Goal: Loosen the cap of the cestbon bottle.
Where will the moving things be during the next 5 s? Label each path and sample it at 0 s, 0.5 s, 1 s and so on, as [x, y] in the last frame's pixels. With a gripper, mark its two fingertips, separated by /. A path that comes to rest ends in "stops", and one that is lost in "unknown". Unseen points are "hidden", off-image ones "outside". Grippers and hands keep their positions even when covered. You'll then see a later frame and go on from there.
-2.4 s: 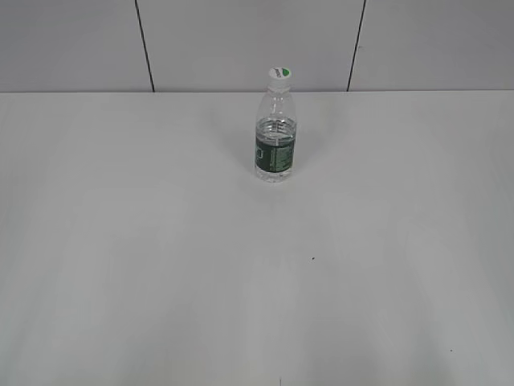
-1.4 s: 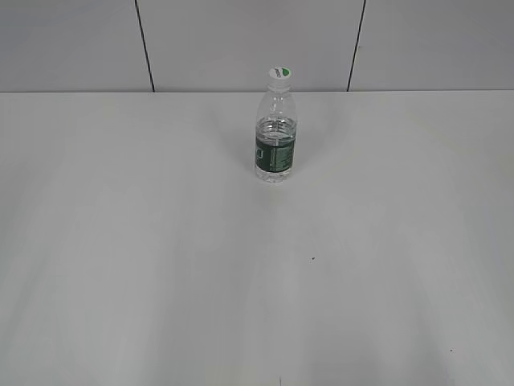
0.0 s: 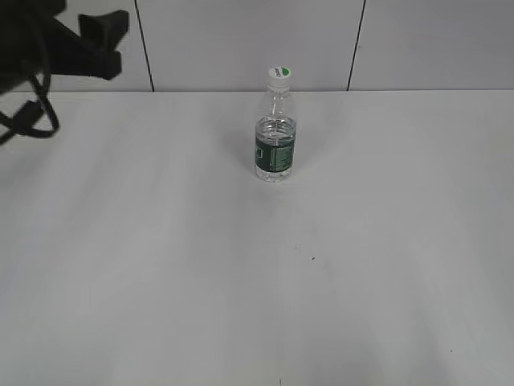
robot's left gripper: [84, 4]/[126, 21] [174, 90]/[202, 108] [193, 131]/[217, 147] [233, 128]/[256, 149] [238, 137]/[262, 152] [251, 134]/[279, 151] [256, 143]/[282, 159] [261, 141]/[287, 156] [266, 138]/[292, 153] [272, 139]/[297, 153] [276, 135]/[302, 149]

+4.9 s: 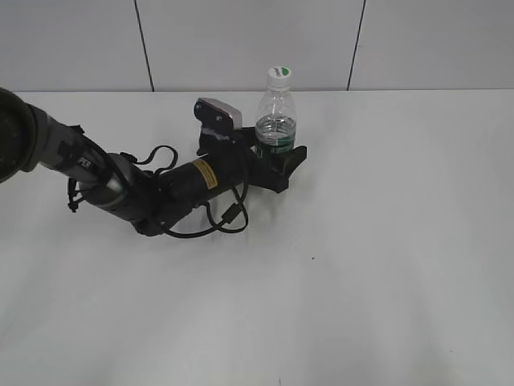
clear water bottle with green label: [275, 130] [275, 130] [275, 128] [282, 133] [285, 132] [269, 161] [275, 192] [276, 198] [265, 193] [264, 194] [266, 199]
white and green bottle cap: [279, 76] [279, 76] [274, 73] [287, 77] [291, 74] [273, 98] [285, 131] [287, 138] [272, 132] [268, 134] [273, 142]
robot's left gripper: [276, 135]/[302, 149] [276, 132]/[302, 145] [281, 129]/[299, 139] [282, 131]/[301, 141] [294, 134]/[310, 149] [265, 161]/[281, 176] [289, 193]/[303, 214] [282, 197]/[294, 218] [274, 193]/[287, 213] [273, 193]/[286, 212] [277, 198]/[288, 221]

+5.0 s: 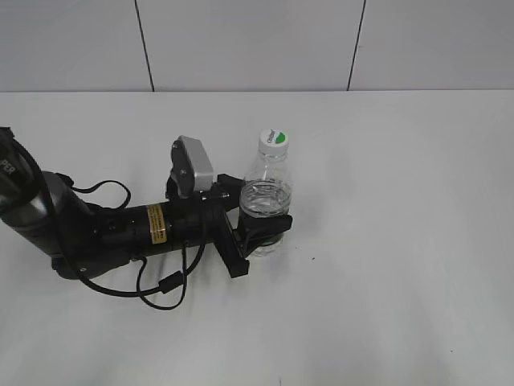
robot's right gripper: outside outside outside outside outside outside outside outside [383, 90]/[428, 73] [314, 96]/[357, 92] [271, 108]/[317, 103]

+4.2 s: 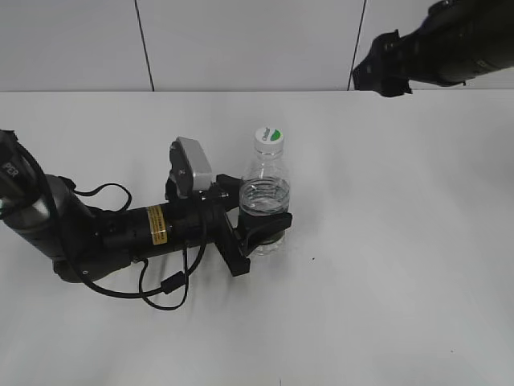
robot's right gripper: [358, 83]/[402, 71] [296, 96]/[339, 93] [259, 112]/[305, 106] [253, 141]/[298, 132] [243, 140]/[286, 131] [252, 143]/[287, 135] [254, 143]/[286, 135] [260, 141]/[281, 135] [254, 145]/[285, 136] [258, 147]/[279, 141] [262, 152]/[279, 141]

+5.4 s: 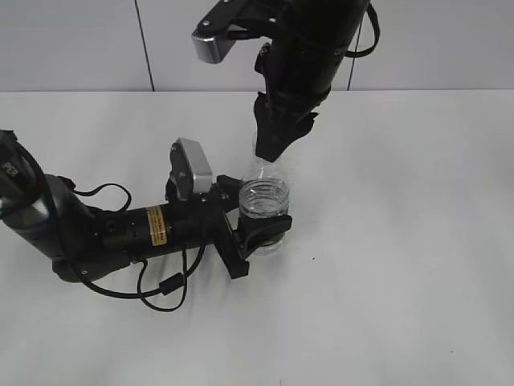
white and green bottle cap: [267, 141] [265, 140] [261, 130] [292, 88] [350, 74] [404, 98] [431, 133] [404, 187] [400, 195] stops
robot's right gripper: [268, 156]/[273, 138] [274, 154]/[262, 135] [265, 148]/[250, 128] [293, 94]/[299, 73] [348, 42]/[370, 33] [439, 75]/[461, 69] [411, 138]/[430, 133] [394, 191]/[411, 186] [392, 200]/[409, 195] stops

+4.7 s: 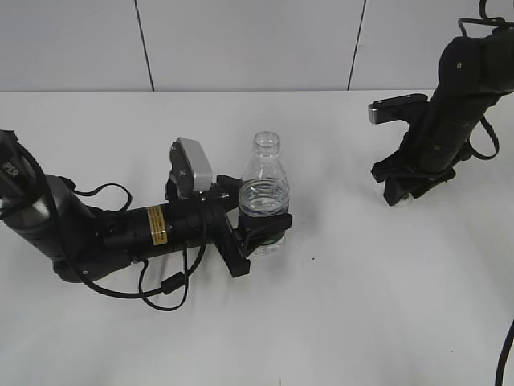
robot's left gripper: [275, 197]/[287, 218] [275, 196]/[287, 218] [272, 207]/[287, 234] [274, 188]/[290, 217] [277, 145]/[296, 171] [277, 79]/[298, 103] [215, 23]/[249, 35] [34, 20]/[86, 24] outside outside/[12, 103] outside/[9, 91]
robot's right gripper: [391, 200]/[411, 194] [389, 201]/[413, 193] [388, 200]/[413, 192] [388, 199]/[412, 191] [388, 199]/[412, 190] [388, 199]/[412, 190] [398, 171]/[427, 163] [421, 161]/[456, 153] [436, 156]/[479, 147] [468, 152]/outside [469, 147]/outside

